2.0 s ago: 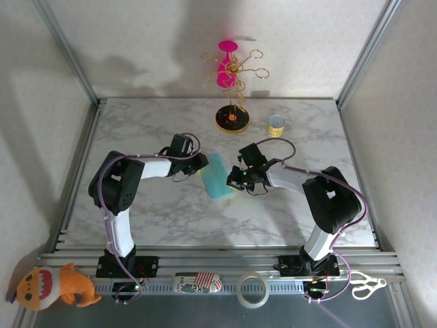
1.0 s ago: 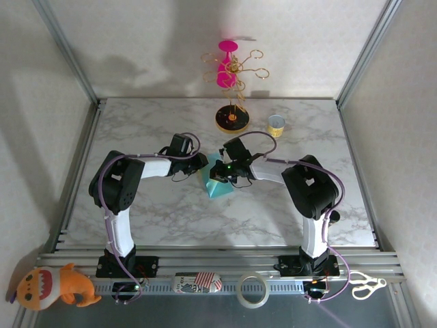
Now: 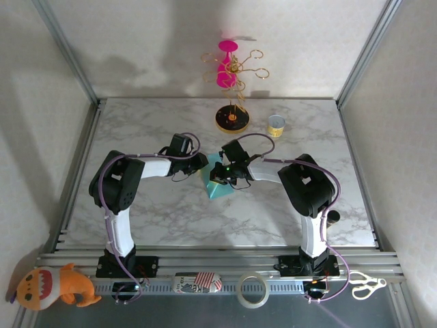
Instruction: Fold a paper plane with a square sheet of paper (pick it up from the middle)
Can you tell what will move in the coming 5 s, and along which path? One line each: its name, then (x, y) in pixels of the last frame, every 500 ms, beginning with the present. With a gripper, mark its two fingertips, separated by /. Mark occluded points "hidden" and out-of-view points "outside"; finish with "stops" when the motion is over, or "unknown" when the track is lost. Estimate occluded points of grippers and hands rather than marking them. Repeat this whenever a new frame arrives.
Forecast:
robot's left gripper: (204, 165)/(207, 163) (204, 165)/(207, 163) (204, 165)/(207, 163) (204, 165)/(207, 163) (204, 165)/(207, 163) (193, 158)/(198, 154) (183, 156)/(187, 152) (206, 174)/(206, 174) (206, 179)/(206, 179) stops

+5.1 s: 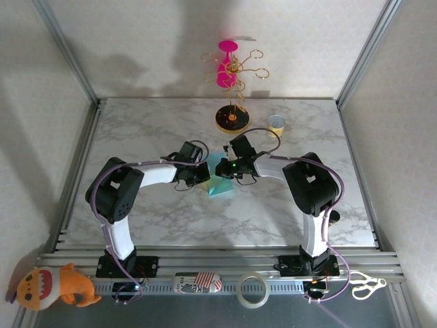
robot's left gripper: (208, 178)/(208, 178) (208, 178)/(208, 178) (208, 178)/(208, 178) (209, 177)/(209, 176) (217, 179)/(218, 179) (217, 186)/(218, 186) (215, 189)/(215, 189) (214, 189)/(214, 189) (214, 189)/(214, 189) (214, 189)/(214, 189) (212, 193)/(213, 193)
robot's right gripper: (216, 174)/(217, 174) (220, 175)/(220, 175) (218, 175)/(218, 175) (219, 179)/(219, 179) (219, 179)/(220, 179) (219, 179)/(220, 179) (219, 179)/(220, 179) (219, 179)/(220, 179) (219, 178)/(220, 178) (217, 182)/(218, 183) (218, 182)/(218, 182)

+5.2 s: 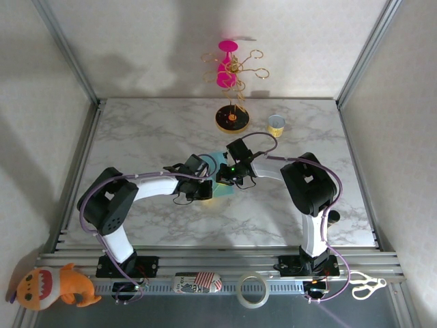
robot's left gripper: (210, 196)/(210, 196) (212, 185)/(212, 184) (211, 191)/(211, 191) (211, 191)/(211, 191) (212, 190)/(212, 190) (211, 188)/(211, 188) (210, 188)/(210, 188) (210, 188)/(210, 188) (215, 184)/(215, 183) (218, 183)/(218, 183) (213, 189)/(213, 189)
robot's right gripper: (218, 182)/(218, 182) (218, 182)/(218, 182) (217, 181)/(218, 181) (217, 173)/(218, 173) (218, 178)/(218, 179) (218, 178)/(219, 178) (233, 163)/(233, 163) (219, 172)/(219, 172) (221, 176)/(221, 176) stops

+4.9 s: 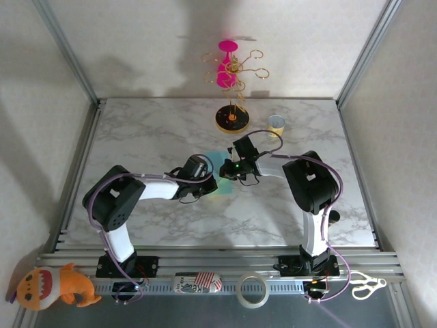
light blue paper sheet: (218, 173) (218, 173) (218, 173) (218, 173) (218, 172) (218, 172) (216, 171) (218, 169) (214, 149) (212, 145) (211, 145)
robot's left gripper: (216, 187)/(216, 187) (212, 180)/(212, 180) (209, 173)/(209, 173) (207, 176)/(207, 176) (207, 175)/(207, 175) (207, 175)/(207, 175) (206, 174)/(206, 174) (189, 158)/(192, 155) (190, 159)/(199, 149) (202, 160)/(210, 152) (205, 155)/(209, 151)
robot's right gripper: (221, 176)/(221, 176) (220, 175)/(220, 175) (222, 168)/(228, 171) (224, 173)/(229, 177) (223, 174)/(227, 178) (219, 176)/(221, 178) (214, 176)/(216, 178) (216, 172)/(216, 172) (215, 151)/(215, 151) (212, 149)/(212, 149) (212, 148)/(212, 149)

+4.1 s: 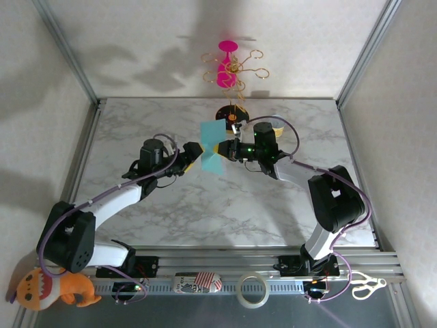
light blue paper sheet: (213, 146) (212, 145) (211, 145) (210, 145) (186, 144) (176, 149) (186, 163) (191, 164) (196, 166) (203, 169) (209, 171)
robot's left gripper: (194, 161)/(204, 150) (203, 159)/(210, 152) (206, 154)/(208, 151) (207, 154)/(207, 154) (189, 151)/(190, 151) (172, 159)/(172, 159) (194, 170)/(204, 170) (161, 160)/(178, 146) (142, 167)/(155, 149) (146, 168)/(159, 150) (158, 170)/(171, 155)
robot's right gripper: (214, 150)/(214, 150) (212, 149)/(212, 149) (212, 148)/(212, 149) (220, 144)/(223, 148) (242, 131)/(256, 139) (250, 134)/(265, 142) (252, 135)/(267, 143) (219, 154)/(232, 158) (183, 170)/(193, 170) (190, 179)/(200, 177) (210, 176)/(220, 174)

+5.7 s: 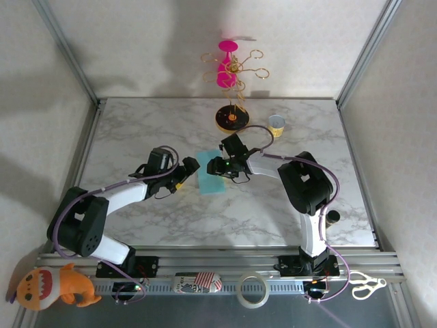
robot's left gripper: (184, 181)/(198, 167) (193, 187)/(201, 180) (196, 188)/(202, 183) (198, 187)/(202, 184) (200, 185)/(204, 182) (200, 178)/(204, 175) (202, 175)/(204, 173) stops
robot's right gripper: (209, 172)/(219, 174) (211, 172)/(219, 174) (211, 172)/(219, 174) (211, 172)/(219, 174) (211, 172)/(219, 174) (211, 172)/(219, 174) (211, 172)/(219, 174) (213, 163)/(227, 162) (205, 181)/(220, 168) (202, 190)/(212, 175) (206, 190)/(214, 177)

